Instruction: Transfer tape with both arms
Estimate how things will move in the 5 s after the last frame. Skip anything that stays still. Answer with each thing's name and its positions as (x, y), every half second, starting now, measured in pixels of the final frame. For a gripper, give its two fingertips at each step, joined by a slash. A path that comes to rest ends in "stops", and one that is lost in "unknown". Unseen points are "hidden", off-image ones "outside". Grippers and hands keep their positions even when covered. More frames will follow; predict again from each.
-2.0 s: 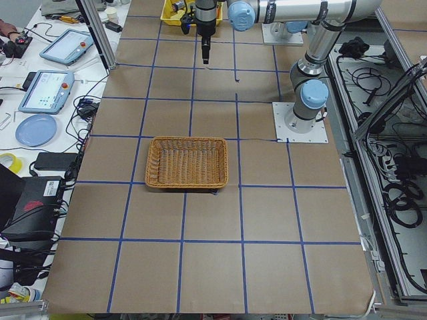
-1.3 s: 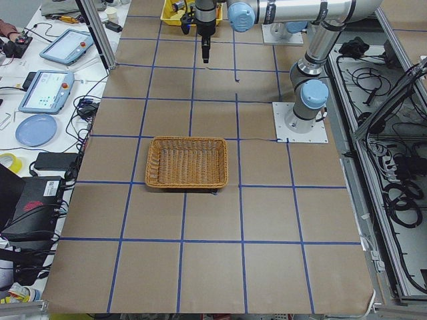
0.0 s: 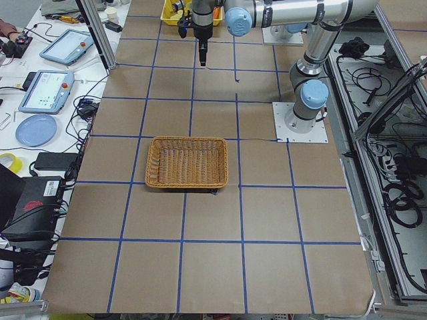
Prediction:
yellow tape roll: hidden hidden hidden hidden hidden hidden (174, 7) (174, 23) (178, 50) (199, 58) (212, 65)
robot's right gripper: (195, 0)/outside outside outside (194, 0)/outside (198, 8)/(194, 4) (194, 4)/(193, 3) outside (170, 15)/(170, 13) (178, 49)/(178, 47) (199, 56)/(199, 54) (213, 61)/(212, 59)

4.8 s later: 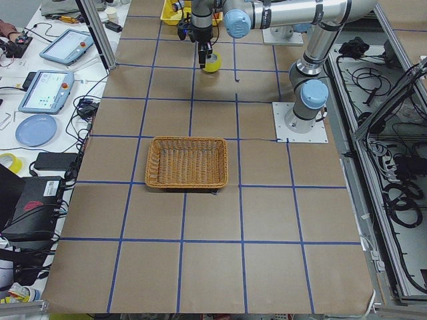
yellow tape roll: (211, 63) (213, 67) (213, 67) (213, 67) (213, 67) (213, 67) (213, 67) (213, 67) (210, 65) (206, 64) (200, 65)
robot's left gripper: (203, 69)/(203, 55) (203, 69)/(203, 55) (201, 69)/(202, 55) (198, 72)/(198, 58) (192, 73)/(191, 60) (202, 73)/(200, 61) (209, 74)/(207, 63) (214, 75)/(212, 65) (217, 78)/(215, 69) (211, 72)/(210, 70) (202, 70)/(201, 67)
robot's right gripper: (210, 59)/(209, 56) (213, 63)/(213, 61) (206, 58)/(203, 51) (188, 23)/(187, 14) outside outside stops

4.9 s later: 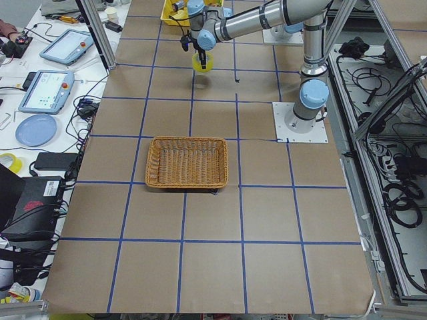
yellow tape roll: (203, 62) (187, 81) (185, 117) (190, 147) (193, 159) (194, 165) stops
robot's left gripper: (204, 69)/(204, 67) (187, 81)/(187, 79) (186, 129)/(186, 125) (192, 162)/(191, 158) (193, 169)/(193, 164) (190, 165)/(188, 150) (184, 120)/(182, 104) (185, 72)/(184, 59) (190, 53)/(192, 39) (191, 51)/(193, 38) (194, 53)/(196, 40)

